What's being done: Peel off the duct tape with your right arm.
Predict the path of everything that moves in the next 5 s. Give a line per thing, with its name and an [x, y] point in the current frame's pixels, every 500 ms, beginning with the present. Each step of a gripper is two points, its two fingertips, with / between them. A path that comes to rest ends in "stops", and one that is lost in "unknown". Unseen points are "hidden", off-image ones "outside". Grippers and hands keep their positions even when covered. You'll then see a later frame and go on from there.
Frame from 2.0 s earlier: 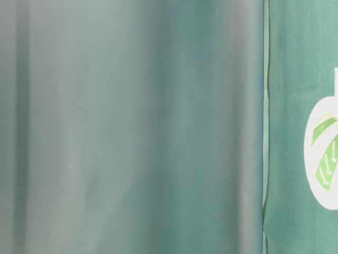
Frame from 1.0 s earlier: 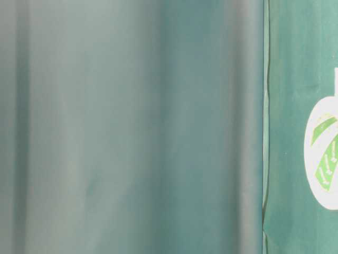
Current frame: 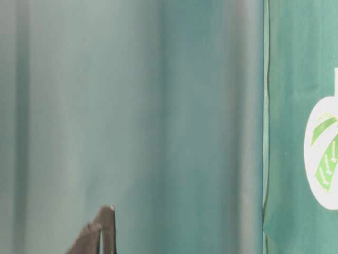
white duct tape roll: [325, 151] [325, 151] [325, 151] [325, 151] [325, 151] [325, 151] [325, 151] [325, 151] [326, 152] [320, 159] [274, 154]
left gripper: [106, 206]/[112, 207] [116, 167]/[124, 169] [169, 166]/[173, 182] [206, 168]/[219, 188] [249, 163]/[272, 181] [281, 158]/[311, 174] outside outside outside outside [287, 157]/[303, 167]

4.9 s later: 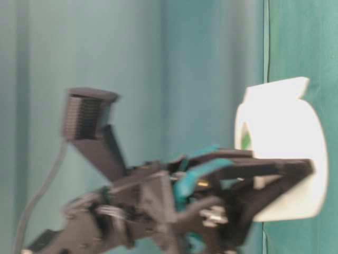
white duct tape roll: [283, 155] [232, 154] [212, 153] [211, 154] [211, 156] [213, 156] [214, 156] [216, 156] [217, 158] [219, 159] [220, 160]
left gripper: [296, 158]/[313, 167] [245, 157]/[257, 168] [225, 156]/[235, 167] [224, 155]/[234, 167] [225, 157]/[234, 169] [227, 159]/[236, 172] [228, 159]/[237, 173] [230, 161]/[239, 174] [231, 162]/[241, 175] [233, 163]/[242, 176] [233, 164]/[243, 177]
right gripper: outside [178, 17]/[172, 16] [193, 46]/[183, 55] [209, 82]/[196, 95] [211, 94]/[198, 99] [213, 96]/[198, 95] [219, 97]/[203, 95] [219, 100]/[207, 98] [216, 100]/[210, 99] [216, 101]/[212, 100] [217, 102]/[214, 101]

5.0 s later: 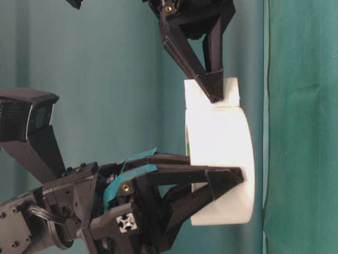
white duct tape roll: [220, 160] [219, 161] [230, 162] [232, 150] [214, 122] [159, 75] [120, 47] [119, 37] [106, 37] [96, 41] [124, 67]
left gripper: [233, 164]/[243, 177] [234, 164]/[246, 178] [246, 166]/[264, 186] [250, 162]/[271, 188] [231, 157]/[259, 192] [195, 126]/[226, 158] [154, 74]/[192, 109] [134, 48]/[172, 80] [112, 42]/[149, 77] [100, 53]/[138, 85] [152, 122]/[184, 155]
right gripper: [217, 102]/[214, 101] [212, 102]/[209, 101] [212, 104]/[209, 103] [213, 108]/[210, 107] [211, 114]/[209, 113] [218, 121]/[215, 120] [230, 129]/[227, 128] [248, 133]/[246, 132] [251, 136]/[248, 135] [244, 135]/[241, 134] [244, 131]/[241, 130]

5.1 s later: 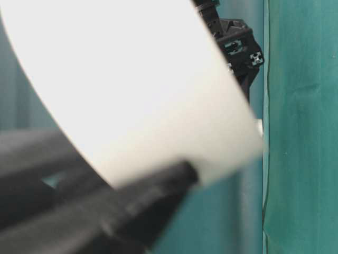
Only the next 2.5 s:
white duct tape roll: [132, 74] [258, 145] [294, 175] [297, 181] [296, 183] [296, 185]
left gripper: [166, 140]/[196, 174] [269, 214]/[298, 246] [315, 228]/[334, 253] [314, 220]/[329, 249] [309, 220]/[323, 245] [310, 219]/[323, 243]
right gripper: [245, 130]/[242, 129] [241, 128]/[238, 126] [243, 124]/[241, 123] [250, 120]/[248, 118] [260, 114]/[257, 113] [266, 110]/[264, 109]

